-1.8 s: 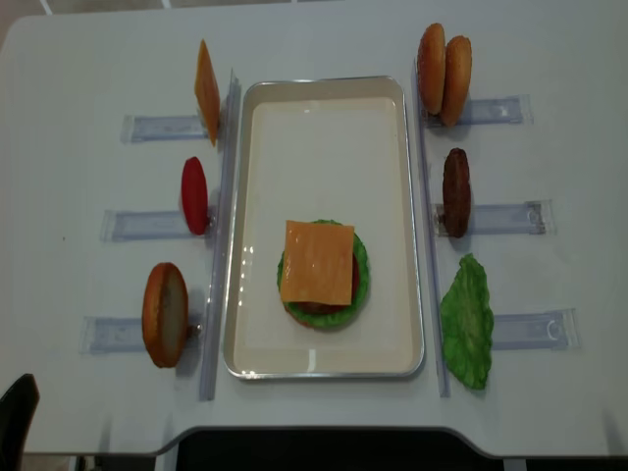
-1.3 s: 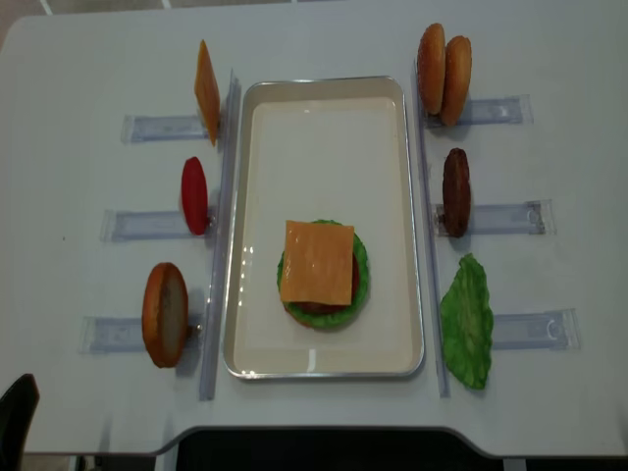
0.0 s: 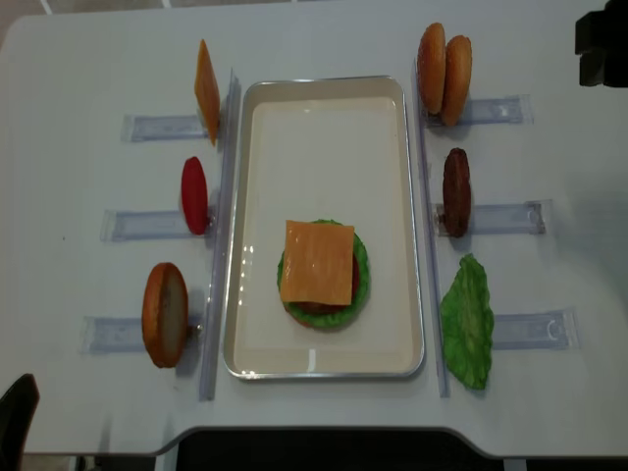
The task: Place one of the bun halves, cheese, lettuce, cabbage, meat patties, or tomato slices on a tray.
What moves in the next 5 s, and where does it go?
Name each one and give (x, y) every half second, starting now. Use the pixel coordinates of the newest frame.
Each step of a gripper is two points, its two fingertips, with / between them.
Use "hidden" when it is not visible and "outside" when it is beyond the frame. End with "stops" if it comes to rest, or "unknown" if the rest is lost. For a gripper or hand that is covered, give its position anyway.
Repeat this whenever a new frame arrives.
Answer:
right gripper: (582, 83)/(607, 84) outside outside outside outside outside (421, 17)/(460, 16) (418, 40)/(455, 38) (415, 49)/(452, 47) (415, 51)/(449, 47) (415, 51)/(446, 46)

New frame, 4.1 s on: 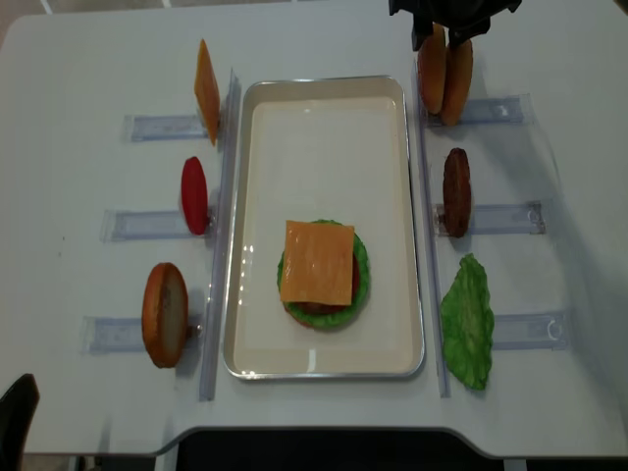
sesame top bun: (432, 69) (430, 68) (429, 67) (427, 66) (422, 27) (418, 1) hidden (436, 46) (396, 104) (352, 165) (309, 226)
right gripper: (415, 50)/(451, 48) (415, 51)/(448, 47) (415, 51)/(446, 46) (415, 52)/(443, 45) outside outside outside (423, 26)/(447, 27) (385, 85)/(408, 90) (342, 147)/(364, 152) (300, 209)/(319, 214)

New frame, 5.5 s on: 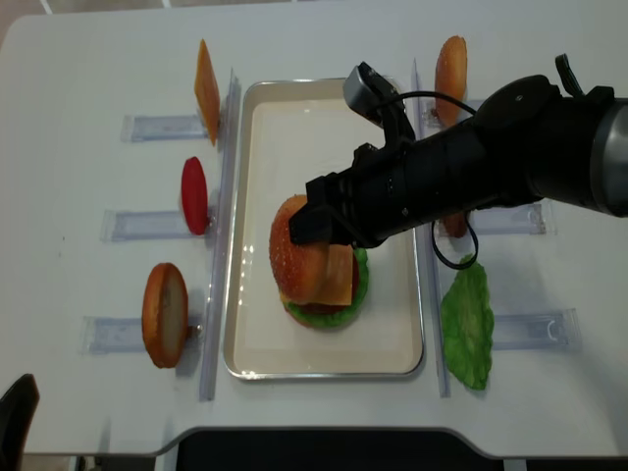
sesame top bun: (298, 249) (302, 261) (304, 258) (304, 258) (309, 259) (314, 260) stops
right gripper: (290, 234)/(308, 238) (294, 243)/(311, 247) (297, 240)/(314, 245) (296, 240)/(315, 245) (299, 234)/(318, 242) (303, 228)/(321, 238) (315, 222)/(336, 228) (321, 187)/(357, 191) (355, 133)/(403, 129) (433, 81)/(487, 73) (531, 51)/(587, 49)

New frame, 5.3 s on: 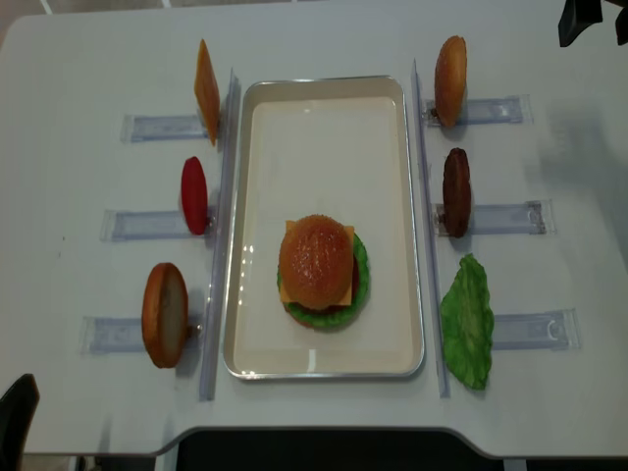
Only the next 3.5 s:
right gripper: (561, 45)/(619, 43) (589, 143)/(623, 143) (616, 241)/(626, 243) outside outside outside outside outside

